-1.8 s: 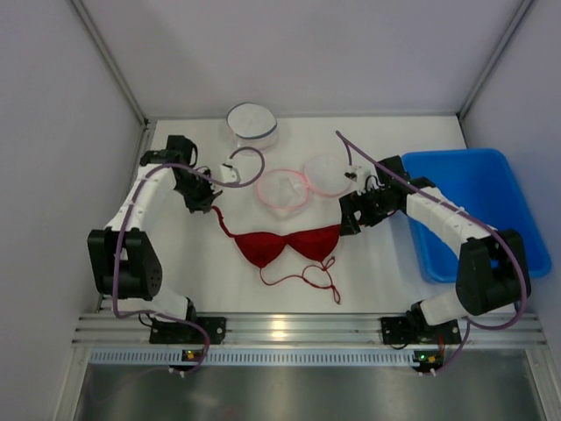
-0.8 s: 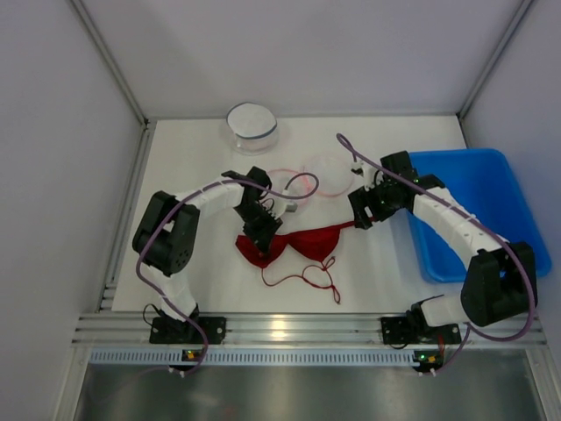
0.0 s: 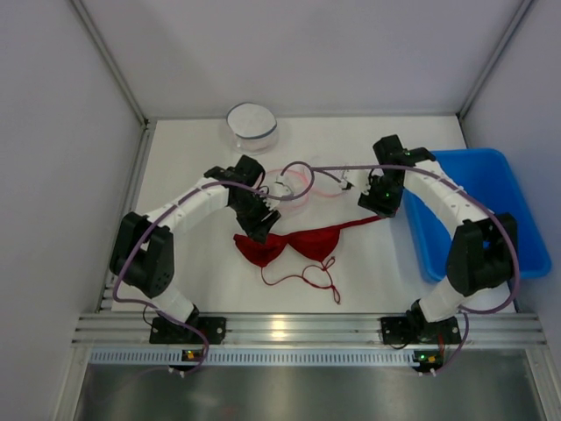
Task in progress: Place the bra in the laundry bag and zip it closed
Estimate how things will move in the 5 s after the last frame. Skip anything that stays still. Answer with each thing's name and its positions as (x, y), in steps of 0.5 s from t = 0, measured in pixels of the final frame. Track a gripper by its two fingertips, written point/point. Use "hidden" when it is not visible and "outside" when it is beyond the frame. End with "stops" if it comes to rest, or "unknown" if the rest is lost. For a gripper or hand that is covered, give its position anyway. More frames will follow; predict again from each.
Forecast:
robot's left gripper: (257, 231)/(264, 242) (259, 216)/(268, 228) (260, 215)/(269, 227) (259, 212)/(268, 224) (259, 212)/(268, 224) (232, 200)/(251, 208) (225, 202)/(245, 209) stops
robot's right gripper: (383, 216)/(386, 204) (396, 222)/(393, 208) (398, 217)/(394, 207) (395, 211)/(395, 211) (390, 199)/(390, 199) (351, 205)/(351, 205) (303, 245)/(303, 245) (336, 229)/(335, 212) (342, 236)/(343, 224) (340, 234)/(340, 233) (324, 225)/(324, 225)

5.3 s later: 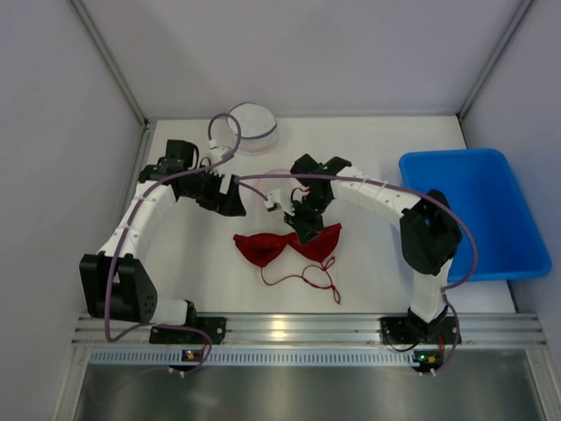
robot's left gripper: (225, 205)/(245, 213) (222, 205)/(241, 217) (223, 208)/(240, 225) (287, 270)/(285, 285) (341, 290)/(333, 306) (343, 290)/(337, 300) (341, 290)/(341, 290) (334, 222)/(334, 222) (334, 225)/(334, 225) (322, 223)/(323, 230) (323, 203)/(324, 220)
robot's right gripper: (303, 244)/(302, 243) (300, 258)/(301, 248) (298, 234)/(301, 215) (356, 210)/(368, 199) (376, 219)/(390, 211) (377, 220)/(391, 212) (377, 221)/(390, 213) (377, 220)/(389, 213) (376, 222)/(389, 215) (372, 234)/(384, 229) (368, 228)/(380, 224)

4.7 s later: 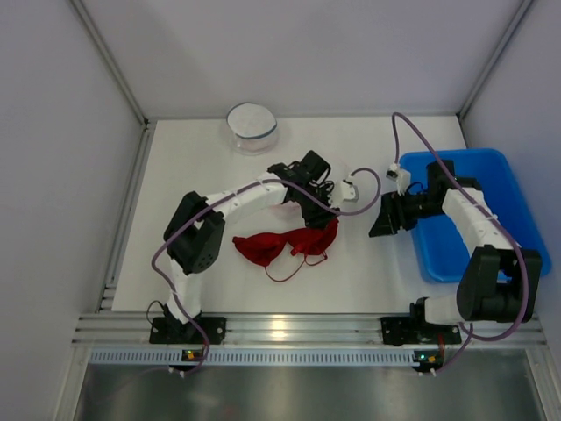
robot's left gripper: (323, 215)/(325, 229) (336, 243)/(331, 260) (335, 252)/(327, 267) (326, 252)/(320, 261) (325, 268)/(325, 268) (344, 258)/(344, 258) (330, 219)/(330, 220) (328, 227)/(328, 228) (315, 201)/(318, 217) (229, 222)/(239, 226) (225, 240)/(234, 237)
robot's right gripper: (370, 234)/(381, 230) (369, 225)/(382, 222) (374, 216)/(388, 213) (374, 216)/(388, 213) (374, 216)/(388, 213) (373, 217)/(387, 214) (371, 219)/(385, 216) (369, 222)/(382, 219) (354, 229)/(366, 225) (341, 231)/(353, 230) (335, 231)/(346, 232)

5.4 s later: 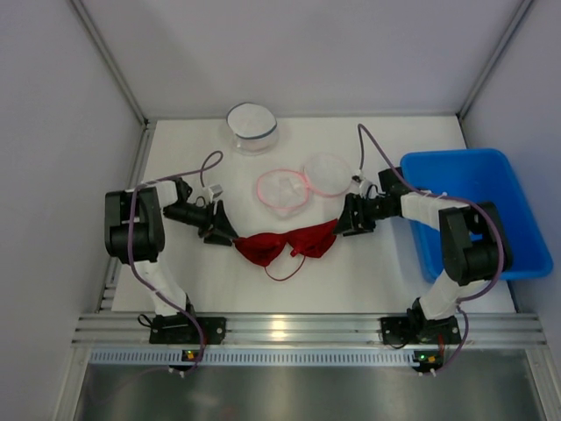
red bra: (287, 245) (287, 245) (283, 243) (279, 238) (288, 238) (294, 240) (298, 241) (301, 242) stops
robot's left gripper: (232, 243)/(239, 238) (236, 247)/(239, 243) (237, 235)/(237, 235) (238, 221)/(238, 221) (265, 213)/(265, 213) (296, 224)/(296, 224) (316, 222)/(316, 222) (324, 228)/(324, 228) (314, 217)/(323, 210) (288, 204)/(305, 220) (316, 246)/(321, 272)
robot's right gripper: (332, 233)/(343, 234) (330, 238)/(341, 240) (328, 231)/(338, 234) (324, 225)/(334, 227) (318, 226)/(322, 227) (315, 226)/(321, 226) (314, 229)/(320, 229) (317, 234)/(320, 234) (319, 237)/(319, 237) stops

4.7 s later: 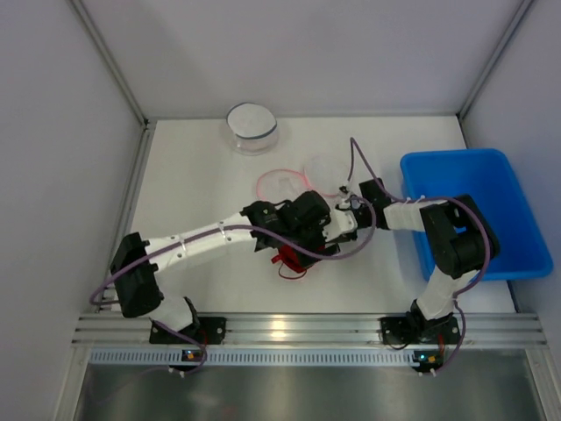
red bra: (301, 245) (301, 245) (300, 245) (298, 242) (292, 218) (276, 172) (274, 175) (276, 186) (279, 184) (276, 183) (273, 183)
pink-rimmed mesh laundry bag: (304, 185) (304, 185) (304, 185) (304, 185) (304, 185) (304, 185) (304, 185) (298, 186) (299, 183) (297, 183) (292, 184)
robot's left gripper: (307, 232)/(316, 258) (314, 246)/(319, 272) (306, 251)/(309, 261) (305, 259)/(305, 259) (303, 228)/(303, 228) (281, 169)/(281, 169) (278, 170)/(278, 170) (288, 183)/(288, 183) (293, 176)/(293, 176) (290, 174)/(290, 174) (289, 178)/(294, 177)
robot's right gripper: (319, 241)/(319, 241) (317, 239)/(317, 240) (315, 241)/(316, 241) (309, 220)/(320, 226) (330, 183)/(347, 187) (325, 182)/(339, 187) (308, 183)/(322, 187) (299, 176)/(312, 182) (285, 186)/(299, 190) (281, 185)/(294, 187) (284, 189)/(284, 190)

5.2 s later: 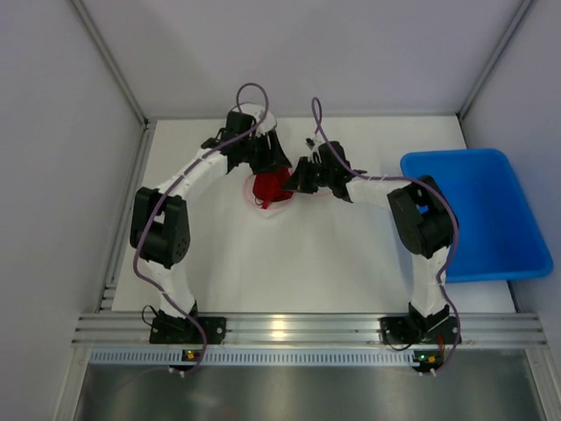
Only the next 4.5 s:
red bra: (273, 183) (269, 182) (266, 180) (271, 186) (274, 188) (276, 187) (274, 193) (269, 204) (264, 208) (261, 208)
pink-rimmed mesh laundry bag: (291, 185) (291, 185) (290, 185) (290, 186) (290, 187) (291, 186) (284, 192) (279, 201) stops
robot's left gripper: (277, 170)/(290, 165) (236, 184)/(247, 178) (242, 194)/(250, 189) (240, 203)/(249, 197) (245, 198)/(251, 193) (254, 189)/(254, 189) (259, 182)/(259, 182) (259, 182)/(259, 182) (256, 197)/(256, 197) (249, 198)/(249, 198)
robot's right gripper: (283, 188)/(283, 188) (276, 184)/(277, 184) (274, 185)/(275, 185) (283, 194)/(283, 194) (289, 200)/(290, 200) (290, 199)/(291, 199) (280, 205)/(281, 205) (265, 213)/(266, 212) (266, 208)/(267, 208) (274, 193)/(287, 193)

